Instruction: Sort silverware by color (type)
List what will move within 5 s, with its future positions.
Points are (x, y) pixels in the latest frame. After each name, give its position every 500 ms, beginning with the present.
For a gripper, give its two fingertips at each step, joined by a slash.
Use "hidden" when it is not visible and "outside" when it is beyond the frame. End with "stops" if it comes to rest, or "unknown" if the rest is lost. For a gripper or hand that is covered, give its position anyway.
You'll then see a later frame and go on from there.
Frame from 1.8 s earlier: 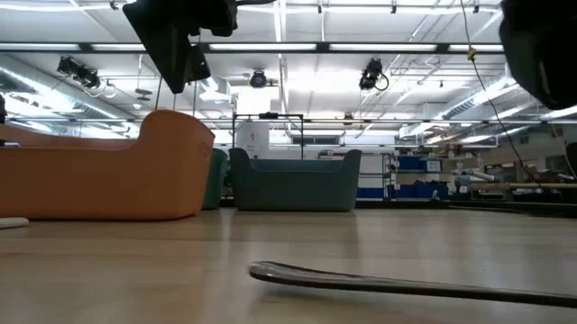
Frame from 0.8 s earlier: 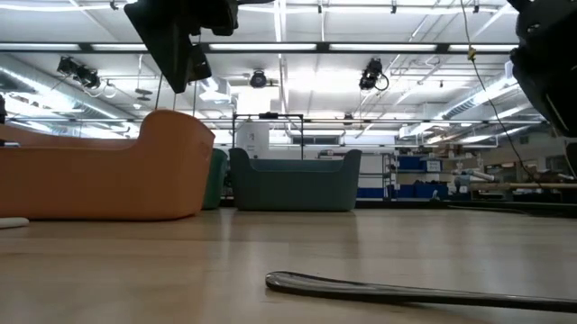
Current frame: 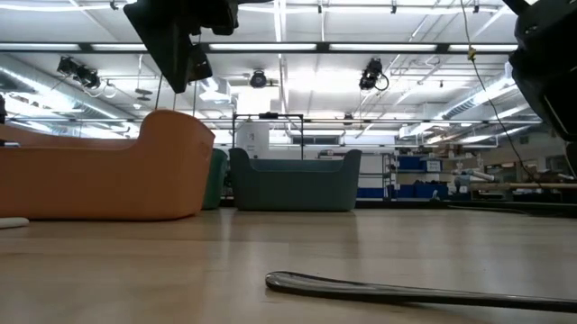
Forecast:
silver metal spoon: (442, 296) (442, 296) (442, 296) (442, 296) (443, 296) (440, 286) (402, 226) (365, 166) (334, 70) (327, 11) (312, 21)
robot's left gripper: (179, 92)/(170, 77) (179, 92)/(169, 77) (179, 92)/(169, 77) (179, 92)/(169, 77) (179, 92)/(169, 77) (180, 93)/(170, 78) (181, 94)/(172, 80) (243, 89)/(239, 76) (272, 71)/(272, 62) (301, 20)/(305, 9) (314, 9)/outside
robot's right gripper: outside outside outside outside outside outside outside outside (361, 84)/(361, 84) (345, 20)/(345, 21) (319, 31)/(319, 32)

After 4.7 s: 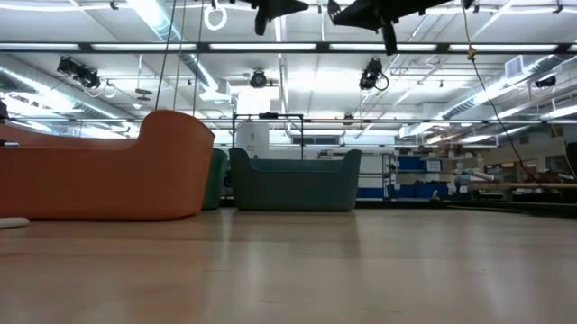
silver metal spoon: (329, 4) (301, 32) (274, 60) (246, 88) hidden hidden hidden hidden hidden hidden hidden
robot's left gripper: (308, 6)/outside (315, 11)/outside (314, 11)/(314, 11) (260, 72)/(260, 72) (178, 130)/(178, 130) (178, 143)/(182, 142) (159, 119)/(162, 115) (109, 69)/(113, 65) (5, 76)/(15, 71) outside outside
robot's right gripper: (335, 20)/(335, 21) (315, 36)/(315, 36) (316, 39)/(318, 44) (326, 56)/(329, 63) (341, 83)/(346, 87) (346, 91)/(350, 95) (346, 91)/(351, 96) (346, 93)/(350, 98) (331, 76)/(336, 83) (326, 56)/(329, 65) (326, 51)/(329, 62)

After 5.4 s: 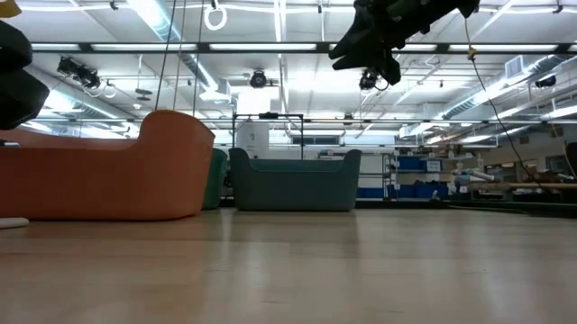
white-handled utensil: (7, 222) (7, 222) (8, 219) (14, 201) (53, 124) (168, 64) (241, 58) (262, 61) (282, 65) (298, 88) (325, 132)
robot's left gripper: outside outside outside outside outside (185, 69)/(190, 65) (276, 55)/(280, 52) (286, 60)/(289, 58) (282, 67)/(285, 65) (275, 73)/(281, 71) (272, 76)/(279, 73)
robot's right gripper: (330, 58)/(333, 68) (330, 56)/(334, 66) (330, 57)/(334, 67) (334, 62)/(338, 72) (337, 62)/(341, 73) (322, 27)/(324, 41) (303, 21)/(308, 38) (294, 38)/(299, 52) (291, 47)/(293, 52) (305, 66)/(306, 67) (322, 109)/(323, 109)

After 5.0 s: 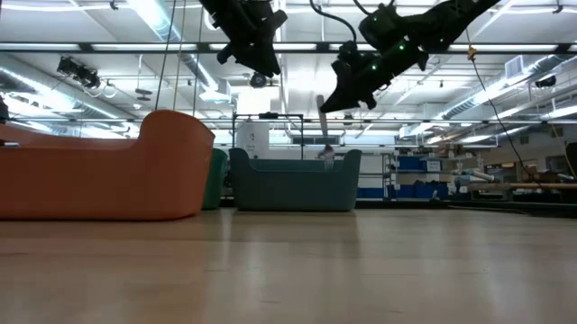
white-handled utensil: (325, 132) (319, 160) hidden hidden hidden hidden hidden hidden hidden hidden hidden
dark metal fork: (487, 210) (487, 210) (487, 210) (487, 210) (487, 210) (487, 210) (487, 210) (458, 178) (363, 76) (320, 32) (310, 47)
robot's left gripper: (272, 76)/(279, 73) (272, 76)/(279, 73) (259, 87)/(265, 86) (262, 84)/(268, 83) (263, 84)/(268, 82) (263, 83)/(269, 82) (263, 83)/(269, 82) (263, 83)/(269, 82) (276, 76)/(282, 72) (295, 52)/(301, 46) (299, 55)/(305, 49)
robot's right gripper: (322, 109)/(323, 109) (318, 125)/(322, 126) (343, 90)/(348, 91) (448, 139)/(454, 139) (484, 185)/(489, 186) (489, 206)/(494, 204) (488, 216)/(491, 215) (473, 193)/(473, 193) (344, 44)/(345, 46) (320, 28)/(320, 29) (310, 44)/(311, 45)

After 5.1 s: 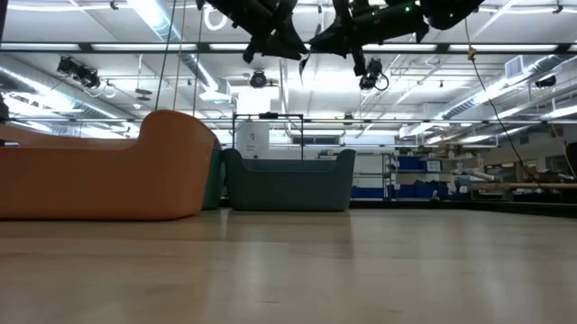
dark metal fork: (308, 50) (304, 54) (278, 67) (203, 97) hidden hidden hidden hidden hidden hidden hidden
robot's left gripper: (300, 57)/(306, 51) (310, 67)/(314, 63) (291, 73)/(292, 73) (188, 118)/(189, 118) (162, 148)/(165, 149) (181, 57)/(185, 56) (125, 17)/(130, 14) (130, 67)/(134, 65) (147, 110)/(149, 108) (149, 131)/(151, 129) (147, 137)/(149, 136)
robot's right gripper: (310, 43)/(311, 45) (309, 43)/(309, 44) (308, 36)/(312, 44) (320, 21)/(323, 30) (321, 22)/(324, 31) outside/(369, 10) outside/(424, 8) (421, 51)/(421, 60) (419, 88)/(419, 96) (422, 113)/(423, 122) (422, 113)/(423, 122)

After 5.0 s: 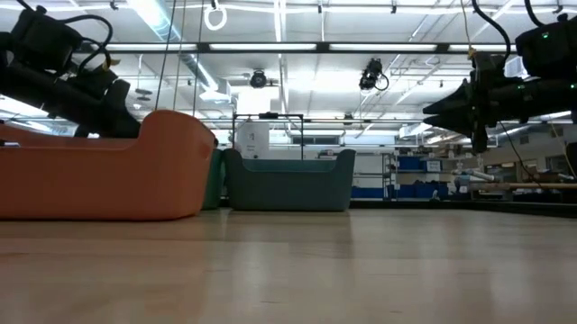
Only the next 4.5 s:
robot's left gripper: (147, 137)/(149, 136) (149, 133)/(151, 132) (154, 121)/(156, 120) (153, 109)/(154, 107) (156, 104)/(158, 101) stops
robot's right gripper: (422, 113)/(423, 122) (422, 112)/(423, 121) (429, 89)/(428, 99) (435, 74)/(433, 84) (442, 60)/(440, 70) stops

